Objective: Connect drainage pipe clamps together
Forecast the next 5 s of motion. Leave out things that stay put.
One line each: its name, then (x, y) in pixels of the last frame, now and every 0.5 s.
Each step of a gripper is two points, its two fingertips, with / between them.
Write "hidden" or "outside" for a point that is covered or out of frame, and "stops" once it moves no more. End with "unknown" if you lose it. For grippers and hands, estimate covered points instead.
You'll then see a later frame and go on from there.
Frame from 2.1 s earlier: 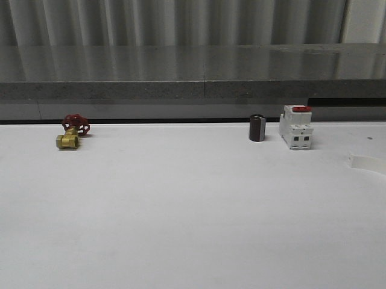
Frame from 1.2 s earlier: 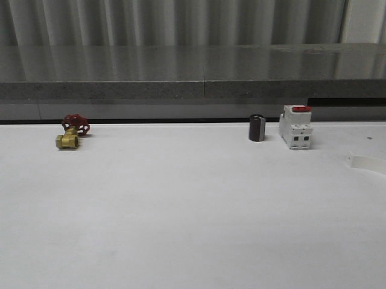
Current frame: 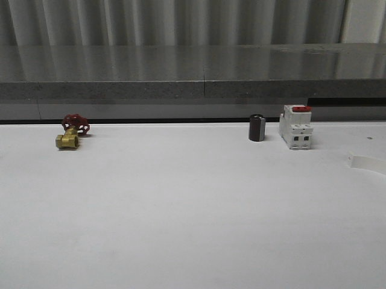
white half-ring pipe clamp: hidden hidden hidden hidden hidden (25, 117) (81, 137) (145, 167) (163, 178) (163, 181) (163, 185)
robot's left gripper: outside outside outside outside outside outside (67, 144)/(78, 142) (126, 184)/(136, 182) (140, 188)/(150, 186) (126, 189)/(167, 182) (102, 123)/(148, 122)

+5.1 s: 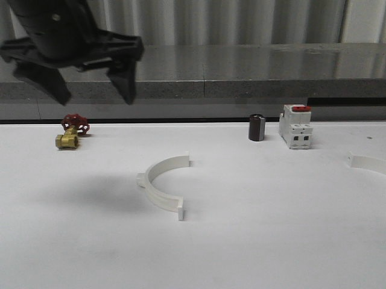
white half-ring pipe clamp: (382, 176) (382, 176) (382, 176) (382, 176) (382, 176) (382, 176) (382, 176) (382, 176) (383, 176) (384, 175) (327, 156)
robot's left gripper: (78, 101)/(125, 101) outside outside outside outside stops
robot's right gripper: outside outside outside outside outside outside outside outside outside outside (346, 163)/(361, 166)

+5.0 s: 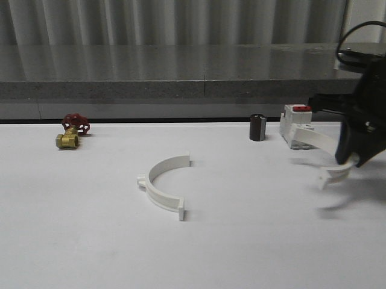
white half-ring pipe clamp: (326, 156) (259, 159) (220, 178) (218, 183) (216, 182) (210, 185) stops
robot's right gripper: (343, 163)/(359, 166) (270, 161)/(284, 163) (232, 178)/(245, 180) (232, 181)/(245, 183) (231, 181)/(245, 183) (224, 185)/(238, 188) (208, 180)/(240, 186) (203, 136)/(238, 141) (331, 14)/(379, 16) outside outside

